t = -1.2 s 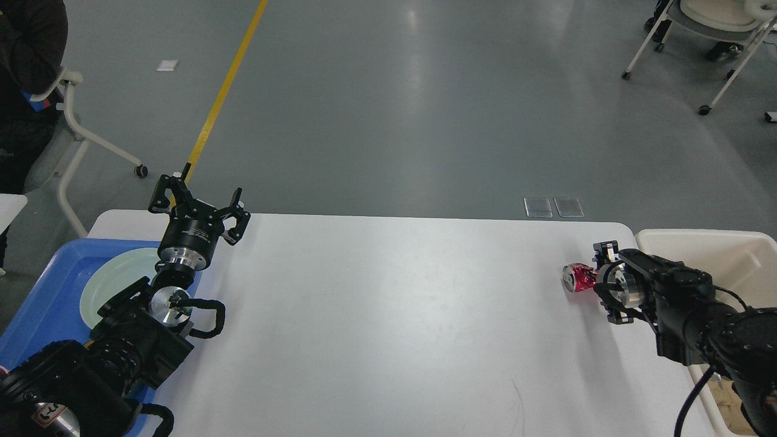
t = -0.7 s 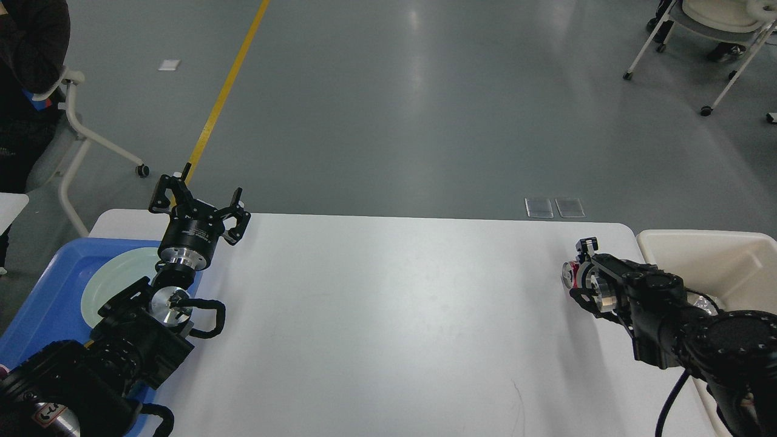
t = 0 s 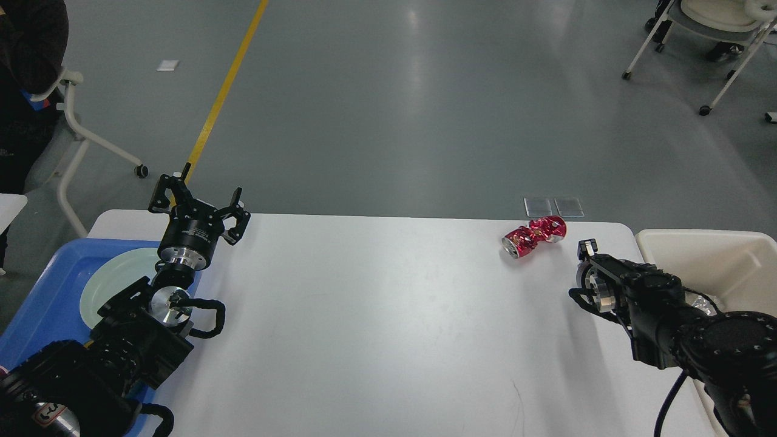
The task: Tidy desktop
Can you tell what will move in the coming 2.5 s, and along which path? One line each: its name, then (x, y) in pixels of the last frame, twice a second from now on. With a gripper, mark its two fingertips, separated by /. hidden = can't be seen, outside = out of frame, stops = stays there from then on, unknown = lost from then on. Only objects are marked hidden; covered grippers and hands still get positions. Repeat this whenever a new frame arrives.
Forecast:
robot's right gripper: (583, 266)/(585, 276) (582, 270)/(583, 274) (569, 273)/(569, 273) (546, 149)/(546, 149) (712, 164)/(739, 191) (728, 259)/(755, 304)

